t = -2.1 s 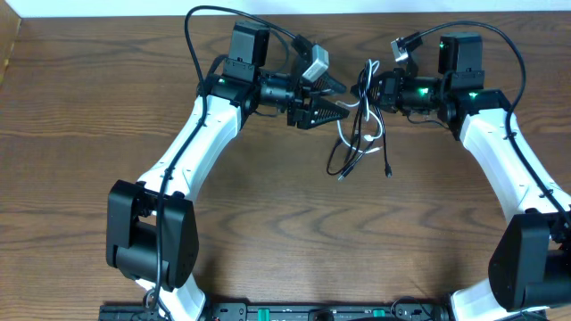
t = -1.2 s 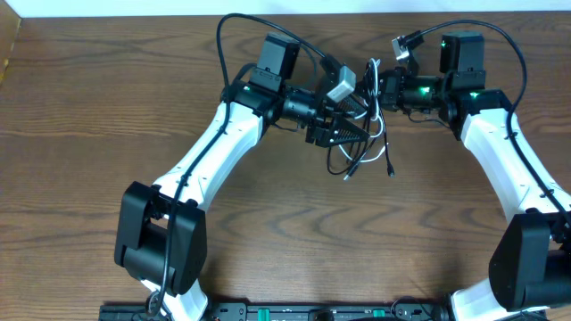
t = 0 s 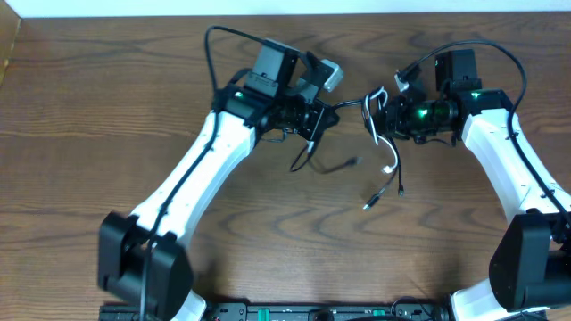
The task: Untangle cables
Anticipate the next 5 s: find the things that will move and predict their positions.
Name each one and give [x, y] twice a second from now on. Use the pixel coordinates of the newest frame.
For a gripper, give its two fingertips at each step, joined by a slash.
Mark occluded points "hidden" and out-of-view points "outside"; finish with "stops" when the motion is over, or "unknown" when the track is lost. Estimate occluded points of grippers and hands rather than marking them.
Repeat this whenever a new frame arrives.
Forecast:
black cable: [355, 134] [332, 129] [310, 123] [314, 130] [309, 125] [312, 130] [317, 119] [332, 118] [354, 136] [376, 153] [371, 177]
white cable: [361, 121] [338, 122] [317, 118] [321, 131] [314, 128] [319, 123] [327, 108] [341, 101] [359, 124] [377, 147] [371, 175]
robot's left gripper: [340, 117]/[341, 117] [328, 105]/[330, 106] [324, 105]/[325, 106] [322, 104]/[324, 105] [322, 105]/[323, 105] [307, 99]/[308, 99] [257, 101]/[259, 101] [300, 127]/[302, 128] [320, 131]/[321, 131] [290, 117]/[310, 123] [263, 115]/[284, 118]
robot's right gripper: [368, 124]/[368, 124] [373, 128]/[385, 129] [359, 122]/[377, 121] [345, 102]/[356, 99] [322, 111]/[332, 106] [350, 111]/[350, 111] [376, 105]/[376, 105] [367, 86]/[367, 86] [369, 84]/[369, 84] [401, 117]/[401, 117] [379, 153]/[381, 153]

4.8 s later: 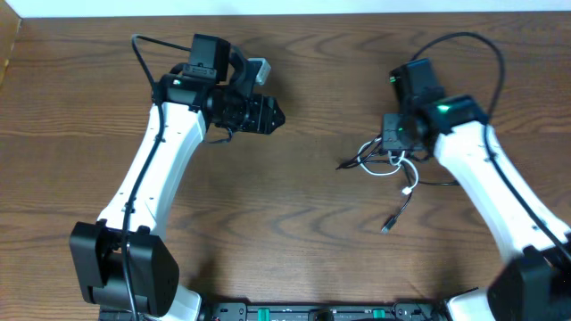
black cable: [389, 164] [351, 176] [341, 172] [344, 170] [344, 170] [345, 171] [352, 180] [351, 182] [326, 157] [306, 139] [299, 143]
white cable: [388, 161] [353, 171] [345, 166] [348, 164] [348, 164] [349, 165] [356, 173] [354, 175] [328, 148] [306, 128] [295, 134]
robot's left gripper: [267, 115]/[288, 118] [263, 115]/[283, 118] [275, 117]/[293, 120] [311, 125]/[327, 130] [315, 129]/[329, 133] [319, 134]/[333, 141] [329, 148]/[338, 154] [330, 149]/[331, 150] [320, 96]/[321, 96] [314, 91]/[316, 91] [305, 82]/[306, 81]
robot's right gripper: [400, 135]/[400, 135] [345, 158]/[370, 152] [377, 147]/[404, 147] [381, 144]/[407, 145] [380, 144]/[407, 145] [379, 144]/[407, 146] [379, 144]/[408, 145] [376, 142]/[405, 144] [342, 126]/[362, 124] [323, 109]/[340, 102] [303, 115]/[317, 105]

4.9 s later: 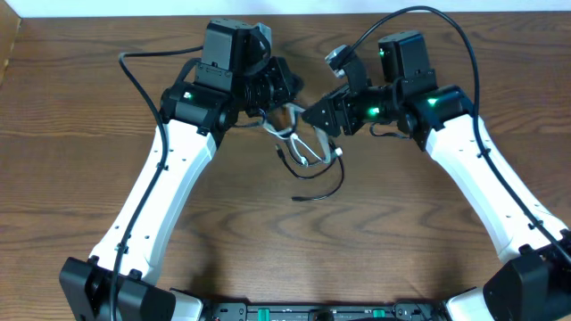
black cable: [301, 144] [293, 138] [293, 138] [293, 138] [293, 138] [303, 137] [319, 136] [327, 137] [346, 142] [371, 150] [388, 151]
white cable: [299, 133] [277, 137] [277, 137] [277, 137] [277, 137] [291, 131] [312, 122] [319, 124] [342, 130] [377, 138] [375, 134]
robot's left gripper: [304, 82]/[305, 81] [263, 101]/[268, 99] [235, 124]/[248, 115] [239, 127]/[251, 118] [248, 129]/[253, 126] [263, 104]/[265, 104] [299, 99]/[300, 99] [305, 102]/[307, 102] [309, 102]/[310, 102] [292, 86]/[293, 86] [290, 93]/[291, 93]
robot's right gripper: [303, 116]/[319, 104] [320, 113]/[339, 106] [325, 117]/[345, 110] [327, 117]/[348, 111] [328, 119]/[350, 112] [325, 115]/[347, 108] [328, 108]/[349, 102] [345, 116]/[369, 112] [333, 100]/[355, 100] [381, 116]/[407, 126] [398, 118]/[425, 126]

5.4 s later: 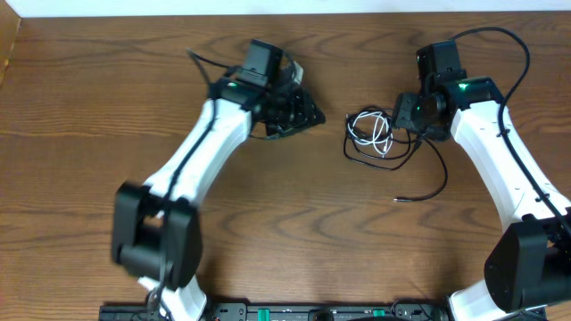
black cable: [391, 146] [391, 146] [391, 145] [385, 140] [371, 128] [358, 115] [347, 106] [341, 101] [340, 97] [349, 95] [370, 109]
white cable: [371, 131] [373, 131] [375, 132] [371, 130] [364, 119] [358, 107] [351, 98] [342, 93] [339, 89] [348, 90] [369, 109]
robot's left gripper: [316, 123]/[328, 118] [351, 133]/[361, 123] [352, 141]/[359, 133] [349, 134]/[350, 133] [353, 99]/[355, 100] [357, 89]/[358, 89] [367, 63]/[367, 63] [348, 53]/[348, 52] [357, 57]/[358, 56] [360, 52]/[361, 51] [351, 52]/[351, 51]
robot's right gripper: [396, 119]/[423, 126] [395, 119]/[423, 127] [395, 121]/[423, 128] [394, 122]/[422, 127] [366, 116]/[391, 117] [361, 95]/[385, 99] [358, 75]/[380, 83] [361, 80]/[380, 85] [347, 68]/[364, 70] [345, 57]/[364, 63] [367, 93]/[385, 102]

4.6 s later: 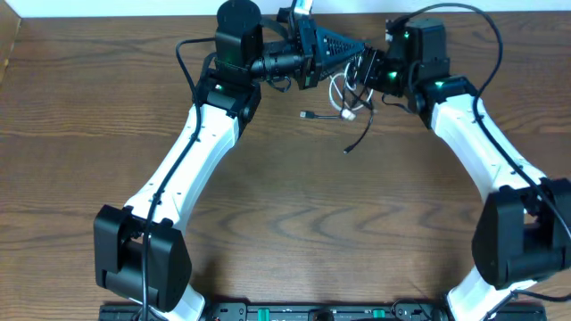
black cable: [352, 95] [377, 114] [386, 133] [388, 136] [388, 136] [388, 138] [387, 140] [385, 145] [380, 149] [374, 149] [372, 148]
white cable: [350, 90] [376, 116] [383, 127] [385, 129] [385, 129] [385, 130] [382, 132] [381, 138] [378, 142] [374, 143] [372, 143]
robot's left gripper: [361, 51]/[362, 50] [346, 51]/[346, 50] [326, 54]/[326, 53] [324, 99]/[344, 89] [337, 112]/[352, 99] [347, 120]/[357, 111] [342, 134]/[343, 133] [337, 147]/[338, 147] [334, 149]/[335, 149] stops
robot's right gripper: [345, 64]/[363, 71] [379, 103]/[398, 112] [405, 126]/[427, 133] [404, 128]/[428, 135] [404, 129]/[428, 136] [404, 129]/[428, 136] [403, 128]/[427, 135] [373, 120]/[399, 120] [342, 130]/[355, 126] [335, 145]/[342, 141] [337, 139]/[348, 133]

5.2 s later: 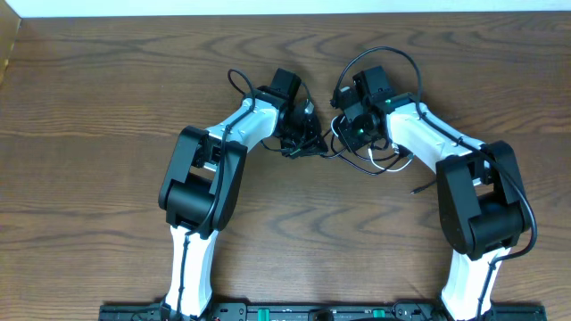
black cable: [372, 148] [372, 149] [371, 157] [363, 141] [361, 143] [361, 146] [363, 143] [356, 130] [364, 129] [359, 139] [355, 143]
white cable: [371, 143] [372, 143] [373, 154] [357, 140] [356, 144] [357, 147] [360, 139] [353, 124] [359, 121] [350, 130] [345, 135]
robot's left gripper: [330, 149]/[331, 148] [330, 149]/[331, 148] [318, 117]/[320, 117] [310, 96]/[316, 95] [348, 111]/[359, 113] [355, 110]/[366, 112] [352, 122]/[363, 122] [350, 121]/[361, 122] [352, 120]/[357, 120] [346, 110]/[349, 110] [347, 109]/[348, 109]
robot's right gripper: [341, 139]/[346, 137] [340, 141]/[345, 138] [336, 138]/[336, 138] [355, 103]/[355, 103] [354, 109]/[354, 109] [355, 111]/[355, 111] [358, 103]/[358, 103] [356, 95]/[356, 95] [365, 94]/[365, 94] [368, 105]/[368, 105] [370, 105]/[370, 105]

